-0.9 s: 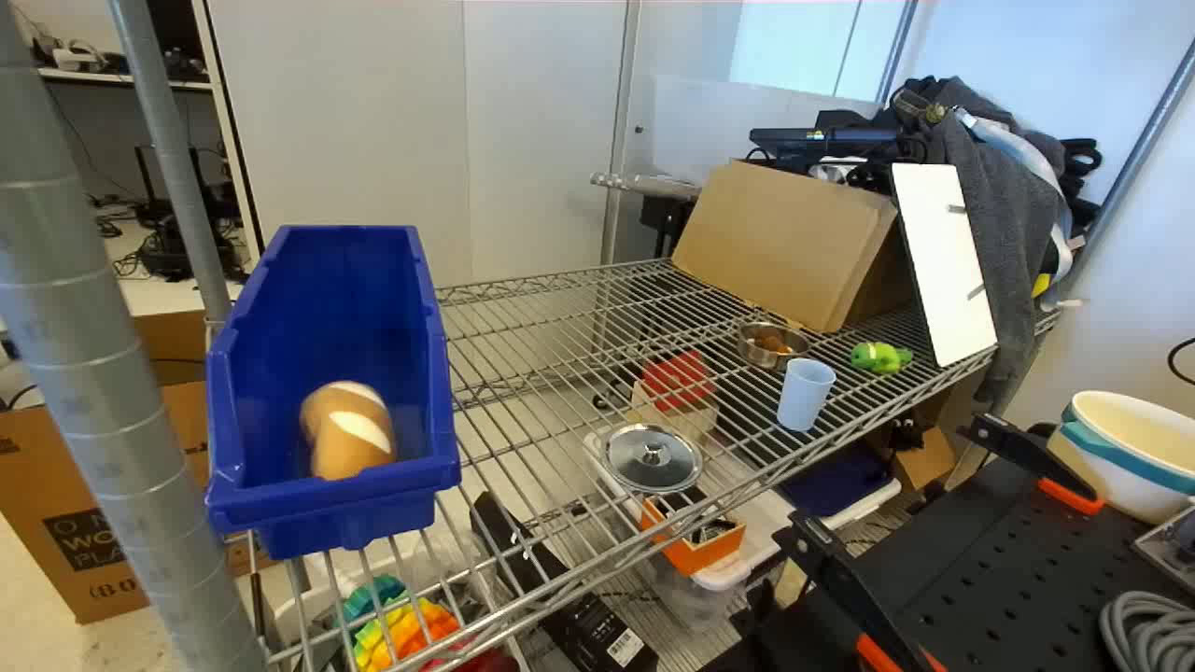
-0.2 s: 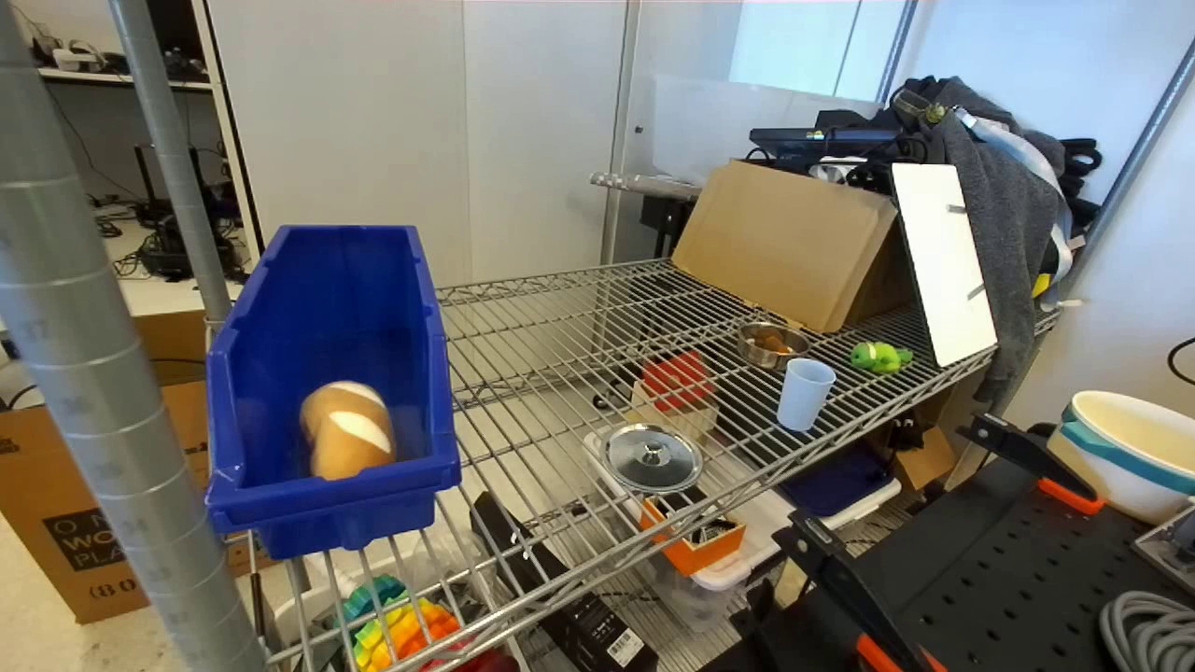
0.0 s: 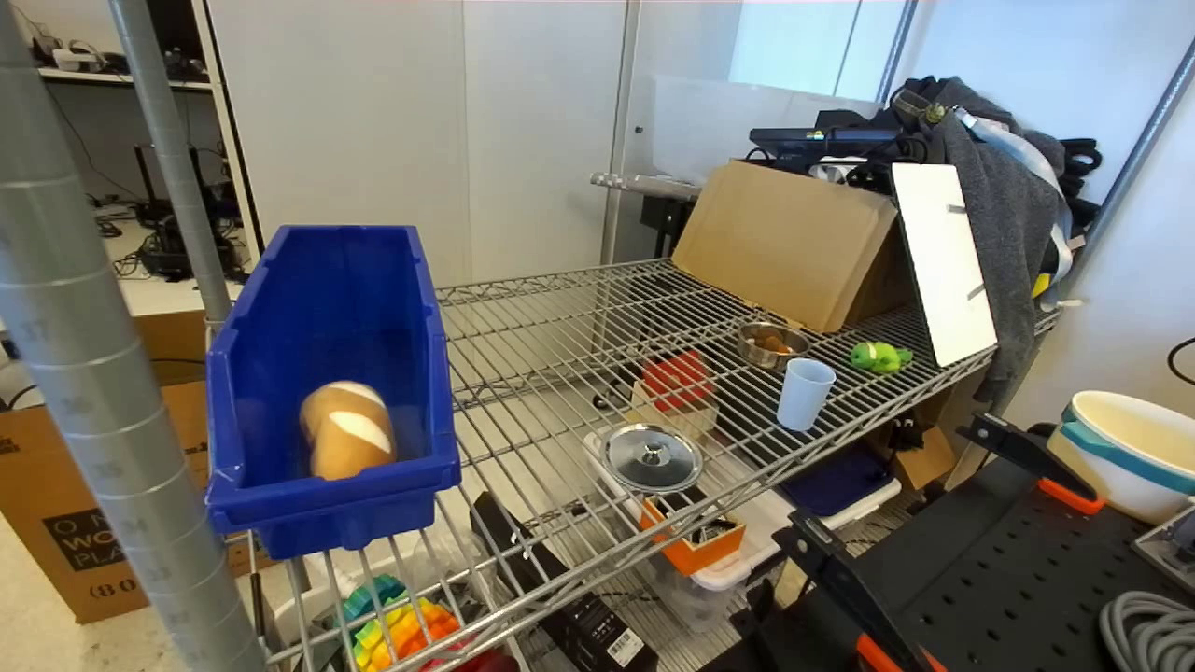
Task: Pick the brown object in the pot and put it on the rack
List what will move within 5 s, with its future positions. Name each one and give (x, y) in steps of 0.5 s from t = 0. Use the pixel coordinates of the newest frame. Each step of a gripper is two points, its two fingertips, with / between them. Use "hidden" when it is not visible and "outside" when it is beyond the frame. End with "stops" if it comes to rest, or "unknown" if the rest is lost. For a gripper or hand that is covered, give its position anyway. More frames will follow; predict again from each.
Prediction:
brown toy food: (777, 345) (777, 345) (777, 345) (777, 345) (777, 345) (777, 345) (777, 345) (777, 345) (782, 343) (777, 345) (777, 299)
gripper: outside outside (998, 89)/(914, 71) (894, 197)/(816, 182) (833, 256)/(763, 243) (819, 289)/(753, 279) (814, 308)/(752, 301) (794, 328)/(762, 326) (780, 337)/(780, 337) (774, 332)/(773, 332) (775, 291)/(775, 291)

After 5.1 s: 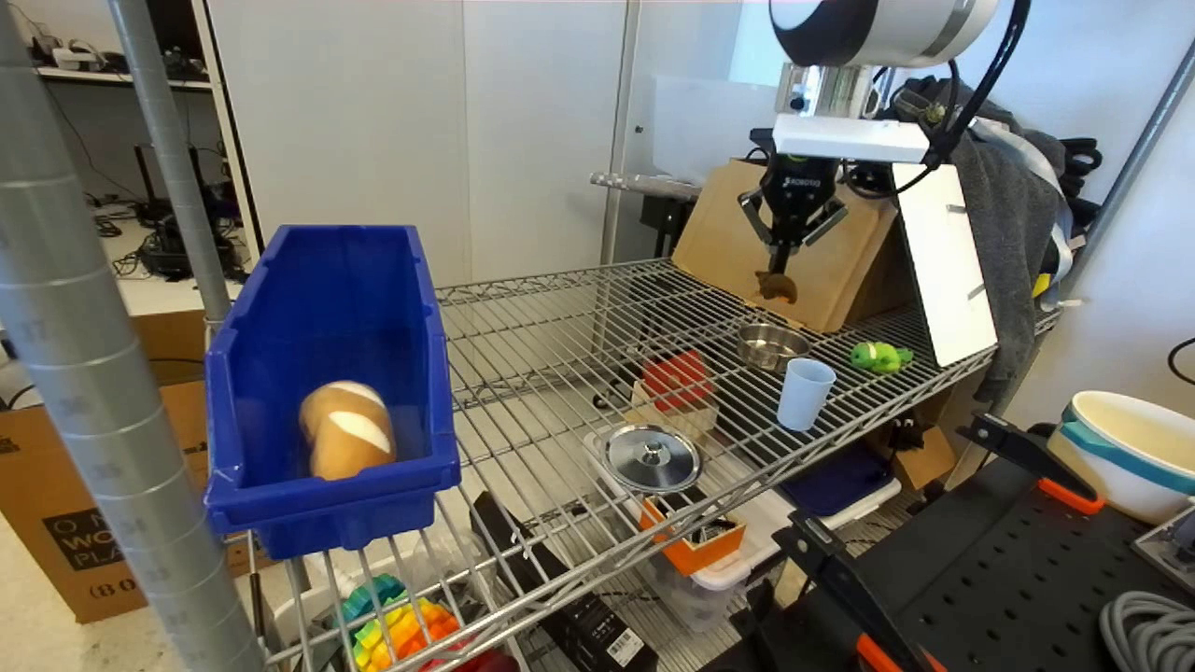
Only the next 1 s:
brown toy food: (777, 286) (727, 317) (677, 348)
gripper: (776, 273)/(775, 273) (701, 262)/(700, 262) (659, 316)/(658, 316)

